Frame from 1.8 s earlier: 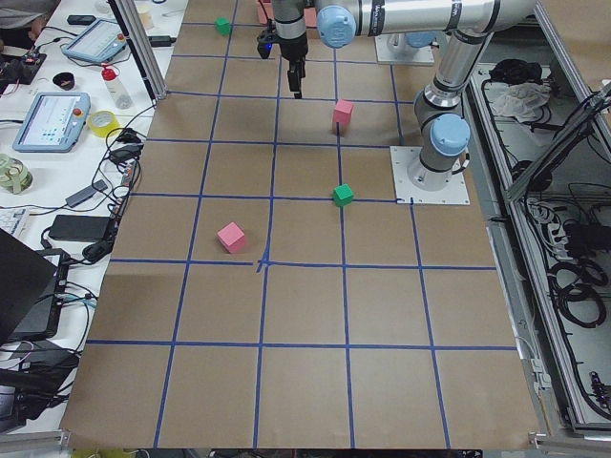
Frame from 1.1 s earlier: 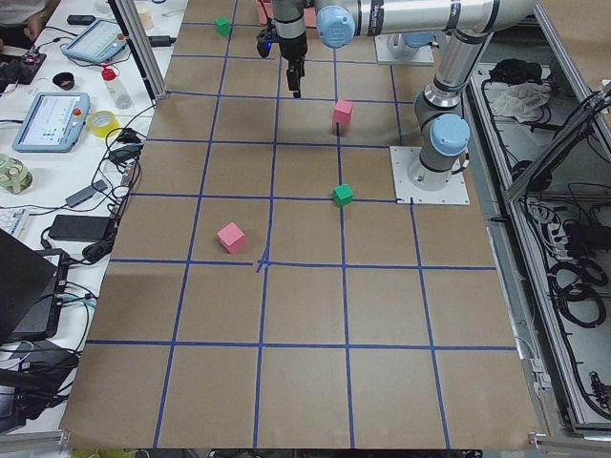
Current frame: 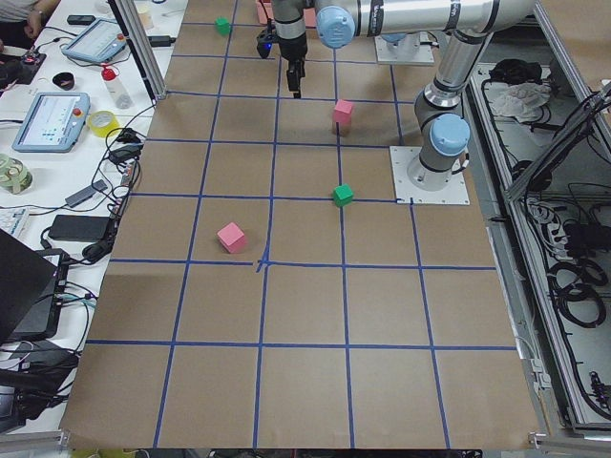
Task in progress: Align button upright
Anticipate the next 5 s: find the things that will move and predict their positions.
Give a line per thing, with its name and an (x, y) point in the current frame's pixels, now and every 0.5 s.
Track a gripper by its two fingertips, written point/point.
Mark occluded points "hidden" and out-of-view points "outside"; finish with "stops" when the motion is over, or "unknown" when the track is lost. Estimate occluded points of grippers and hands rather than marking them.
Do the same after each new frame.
robot's right gripper: outside (287, 4)/outside (288, 11)/(288, 1) (289, 13)/(289, 3) (289, 13)/(289, 6) (286, 2)/outside outside (267, 5)/outside (274, 63)/(273, 57) (282, 91)/(281, 85) (285, 100)/(283, 94)

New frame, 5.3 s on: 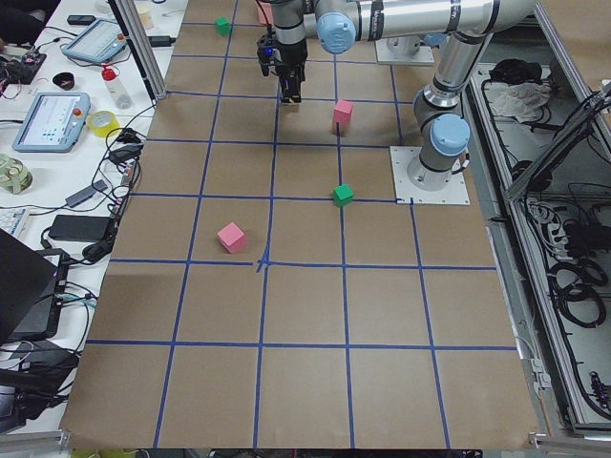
robot's left gripper: (299, 103)/(302, 84) (298, 102)/(301, 82) (294, 106)/(297, 87) (283, 113)/(287, 94) (269, 101)/(273, 81) (269, 101)/(270, 80) (275, 99)/(274, 80) (288, 97)/(286, 79) (295, 100)/(290, 83) (300, 107)/(294, 91) (301, 109)/(296, 95)
robot's right gripper: (286, 102)/(285, 96) (287, 103)/(285, 97) (281, 92)/(278, 80) (275, 45)/(273, 32) outside outside stops

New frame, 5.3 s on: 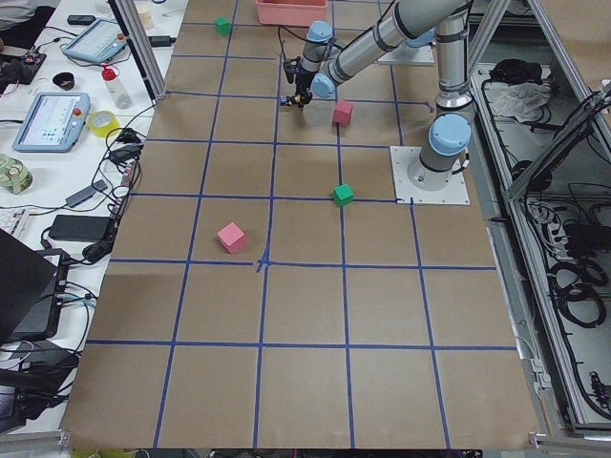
yellow-capped black push button: (290, 100) (286, 95) (282, 91) (278, 89) (276, 88) hidden hidden hidden hidden hidden hidden
robot's left gripper: (301, 108)/(297, 97) (297, 101)/(294, 94) (294, 92)/(290, 85) (293, 88)/(285, 82) (288, 77)/(279, 73) (293, 76)/(284, 73) (297, 78)/(288, 75) (294, 72)/(285, 70) (296, 78)/(287, 76) (296, 81)/(287, 80) (297, 81)/(278, 78)

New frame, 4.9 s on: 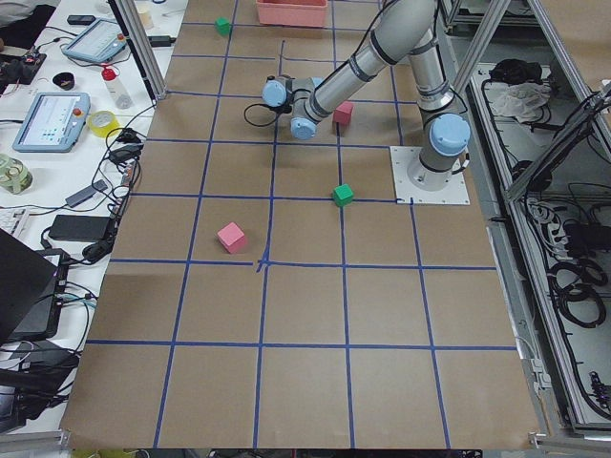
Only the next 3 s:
robot's left gripper: (297, 82)/(282, 79) (287, 79)/(265, 74) (268, 86)/(248, 74) (263, 107)/(248, 88) (265, 119)/(259, 99) (270, 114)/(265, 95) (274, 100)/(269, 80)
robot's right gripper: outside outside outside outside outside outside (283, 6)/outside

